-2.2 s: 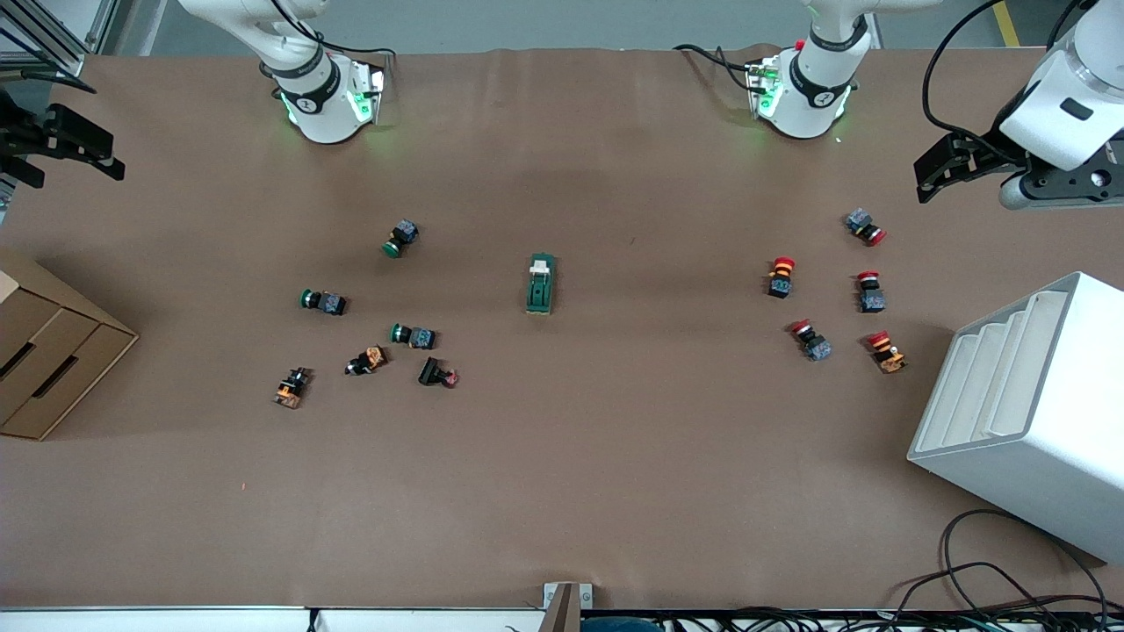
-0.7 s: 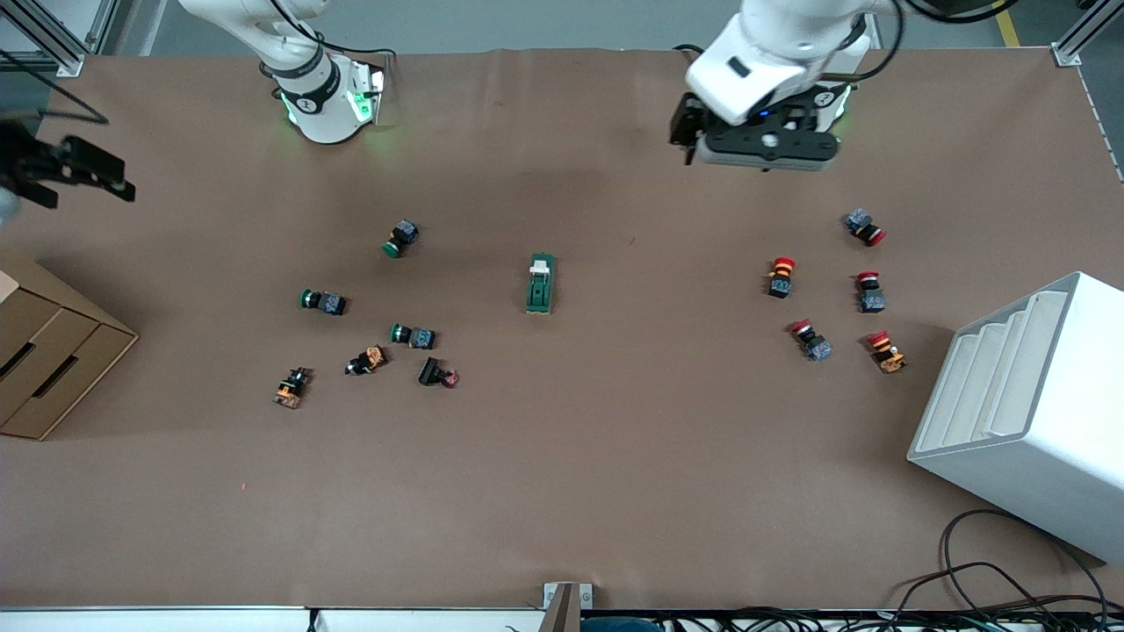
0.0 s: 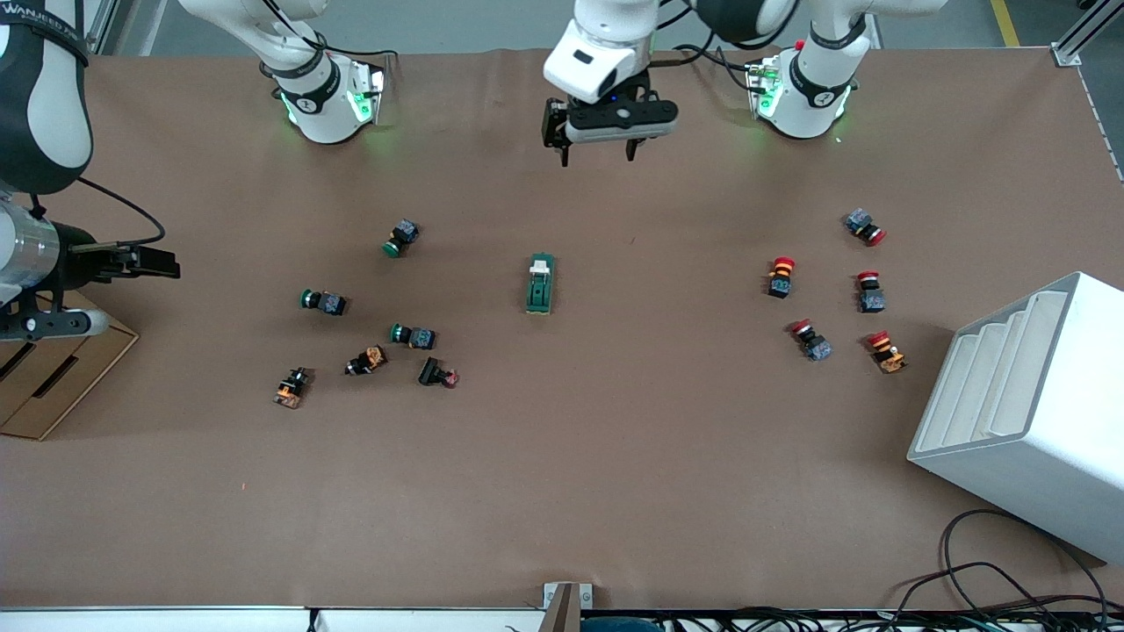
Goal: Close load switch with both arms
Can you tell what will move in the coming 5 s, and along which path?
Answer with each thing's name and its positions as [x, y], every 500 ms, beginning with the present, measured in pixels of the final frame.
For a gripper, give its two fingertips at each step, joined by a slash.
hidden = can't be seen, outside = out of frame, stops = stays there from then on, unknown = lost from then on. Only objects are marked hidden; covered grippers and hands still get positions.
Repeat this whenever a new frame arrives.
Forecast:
robot's left gripper: [566, 162]/[626, 157] [541, 163]/[598, 157] [513, 182]/[563, 170] [511, 203]/[556, 197] [516, 218]/[559, 221] [525, 236]/[568, 237] [512, 248]/[554, 247] [520, 249]/[562, 248] stops
robot's right gripper: [111, 275]/[175, 270] [172, 285]/[230, 295] [310, 296]/[354, 323] [431, 293]/[466, 325] [475, 291]/[504, 322] [497, 277]/[525, 308] [522, 264]/[548, 292] [529, 261]/[554, 289] [539, 259]/[563, 287] [548, 262]/[570, 292] [542, 282]/[563, 313]

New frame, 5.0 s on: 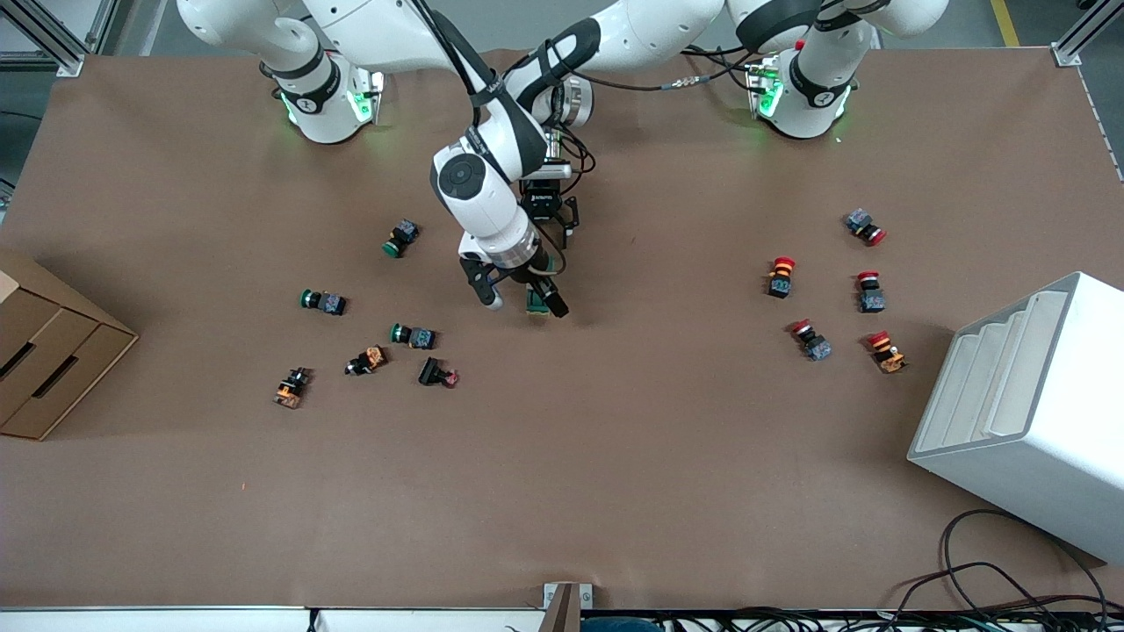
robot's right gripper: [542, 282]/[563, 313] [540, 288]/[561, 319] [543, 297]/[563, 329] [543, 298]/[563, 330] [541, 298]/[562, 333] [539, 299]/[560, 336] [533, 305]/[555, 344] [488, 315]/[519, 351] [331, 330]/[380, 353] [147, 321]/[210, 324] [58, 288]/[127, 291]

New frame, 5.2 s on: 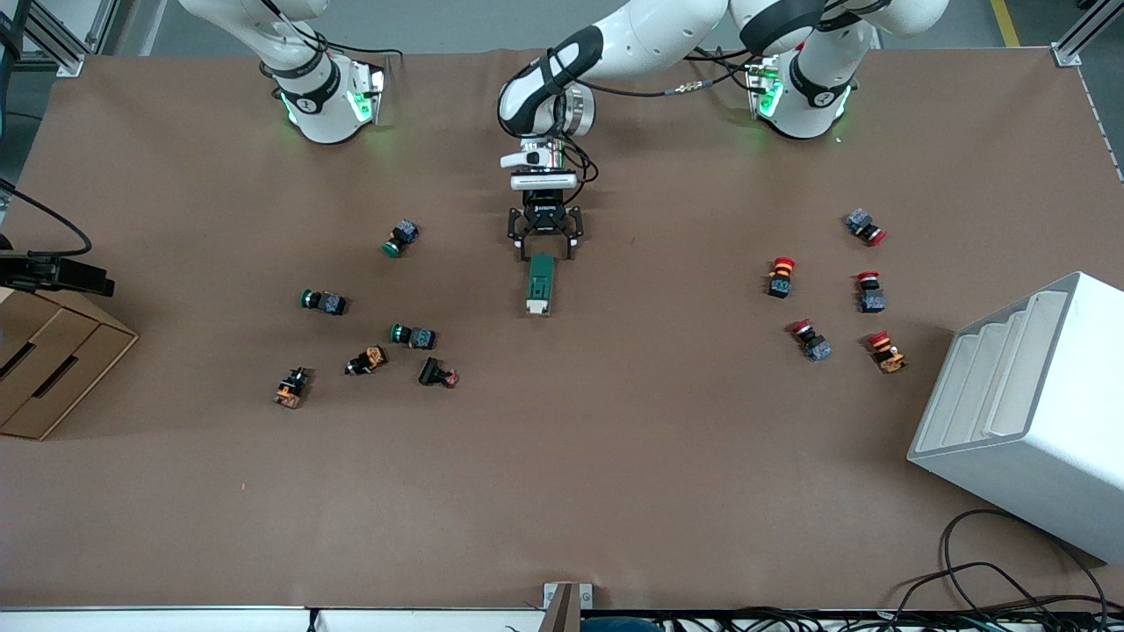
robot's left gripper: [526, 261]/[568, 259] [525, 263]/[567, 261] [519, 271]/[563, 268] [508, 276]/[555, 268] [523, 282]/[577, 272] [548, 278]/[607, 265] [548, 277]/[607, 262] [567, 286]/[626, 267] [669, 278]/[731, 255] [782, 277]/[836, 241] [897, 229]/[958, 204]
robot's right gripper: [37, 284]/[108, 288] [51, 267]/[122, 269] [51, 217]/[123, 217] [52, 217]/[124, 216] [66, 202]/[137, 200] [79, 191]/[151, 188] [60, 163]/[134, 160] stops

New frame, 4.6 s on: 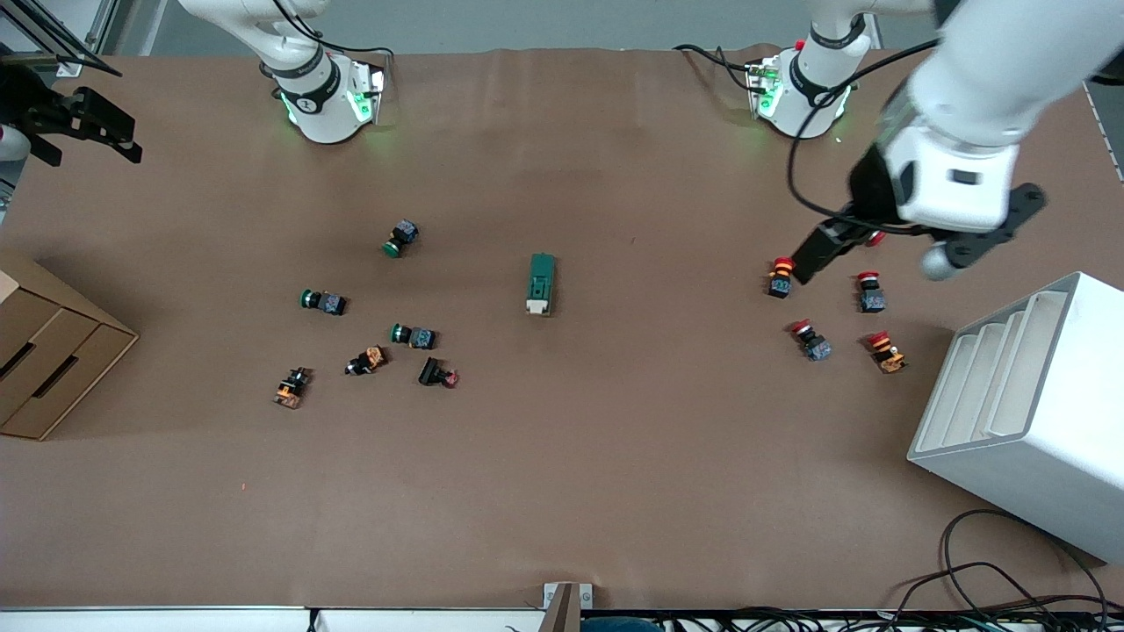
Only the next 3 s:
robot's left gripper: [797, 277]/[849, 240] [905, 219]/[969, 198] [931, 193]/[1004, 184] [932, 176]/[1009, 182] [930, 181]/[1007, 185] [947, 193]/[1021, 188] unknown

